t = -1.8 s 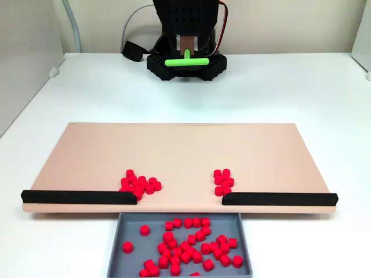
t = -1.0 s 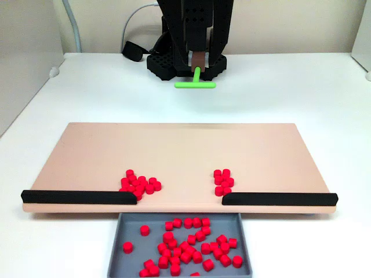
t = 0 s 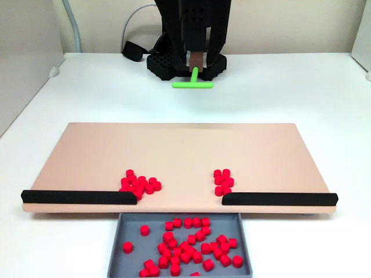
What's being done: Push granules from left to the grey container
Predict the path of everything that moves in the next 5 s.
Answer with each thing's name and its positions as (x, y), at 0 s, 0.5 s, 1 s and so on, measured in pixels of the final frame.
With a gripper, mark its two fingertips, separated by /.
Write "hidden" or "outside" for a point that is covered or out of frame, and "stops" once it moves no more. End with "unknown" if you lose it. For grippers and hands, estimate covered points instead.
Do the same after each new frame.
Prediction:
green T-shaped pusher with brown handle: (194, 72) (194, 72) (192, 76) (187, 86) (199, 79) (213, 76) (237, 87) (256, 105) (265, 123) (274, 141) (275, 158)
black robot gripper: (184, 66)/(208, 66) (184, 66)/(208, 66) (184, 69)/(208, 70) (182, 76)/(206, 79) (202, 65)/(222, 75) (223, 59)/(240, 75) (252, 70)/(267, 87) (277, 89)/(291, 108) (289, 107)/(301, 128) (300, 126)/(311, 148) (302, 143)/(312, 167)

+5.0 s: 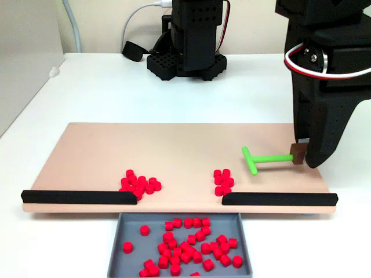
green T-shaped pusher with brown handle: (275, 158) (279, 170) (278, 173) (275, 175) (269, 176) (259, 178) (253, 179) (251, 179) (243, 180) (238, 182) (235, 184)
red cylindrical granule: (217, 174) (217, 174) (217, 174) (217, 174) (217, 174) (215, 174) (210, 174) (208, 174) (198, 175) (193, 175) (190, 175)
red cylindrical granule: (226, 173) (226, 173) (226, 173) (226, 173) (226, 173) (223, 173) (217, 173) (215, 173) (206, 174) (201, 174) (198, 175)
red cylindrical granule: (225, 178) (225, 178) (225, 178) (225, 178) (225, 178) (224, 177) (218, 178) (217, 178) (208, 179) (202, 179) (198, 180)
red cylindrical granule: (219, 181) (219, 181) (219, 181) (219, 181) (219, 181) (217, 181) (212, 181) (211, 181) (202, 182) (196, 183) (192, 184)
red cylindrical granule: (230, 182) (230, 182) (230, 182) (230, 182) (230, 182) (225, 182) (220, 183) (219, 183) (209, 184) (204, 185) (201, 186)
red cylindrical granule: (225, 185) (225, 185) (225, 185) (225, 185) (225, 185) (223, 186) (220, 188) (219, 188) (211, 189) (207, 190) (204, 191)
red cylindrical granule: (219, 191) (219, 191) (219, 191) (219, 191) (219, 191) (219, 192) (214, 192) (213, 192) (206, 193) (202, 194) (199, 196)
red cylindrical granule: (227, 192) (227, 192) (227, 192) (227, 192) (227, 192) (227, 192) (222, 193) (221, 193) (214, 195) (210, 197) (208, 197)
black robot gripper: (302, 143)/(312, 167) (307, 154)/(318, 178) (305, 158)/(314, 182) (302, 160)/(311, 185) (295, 161)/(304, 186) (285, 163)/(293, 189) (279, 164)/(288, 189) (277, 163)/(287, 188) (267, 163)/(279, 189) (262, 164)/(275, 189) (259, 165)/(272, 190)

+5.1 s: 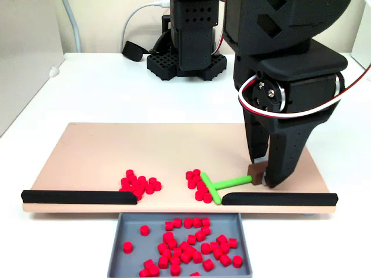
green T-shaped pusher with brown handle: (234, 181) (232, 180) (228, 182) (222, 184) (215, 186) (207, 189) (210, 142) (216, 84) (211, 46) (193, 39) (183, 43)
red cylindrical granule: (197, 180) (195, 180) (189, 181) (183, 182) stops
red cylindrical granule: (191, 184) (190, 185) (186, 187) (181, 188) (175, 189) (168, 189) stops
red cylindrical granule: (201, 186) (200, 186) (194, 188) (187, 191) (179, 195) (171, 198) (169, 211) (168, 225) (168, 231) stops
red cylindrical granule: (203, 191) (203, 191) (197, 193) (191, 196) (184, 210) (178, 233) (177, 237) stops
red cylindrical granule: (199, 196) (199, 196) (194, 202) (183, 222) (179, 231) stops
red cylindrical granule: (208, 197) (207, 198) (203, 204) (193, 225) (189, 233) stops
black robot gripper: (257, 162)/(271, 187) (254, 161)/(269, 185) (247, 162)/(264, 185) (239, 163)/(257, 186) (231, 165)/(250, 186) (222, 166)/(242, 186) (220, 124)/(243, 139) (220, 71)/(247, 79) (205, 40)/(231, 42) (182, 35)/(207, 36) (172, 39)/(196, 39)

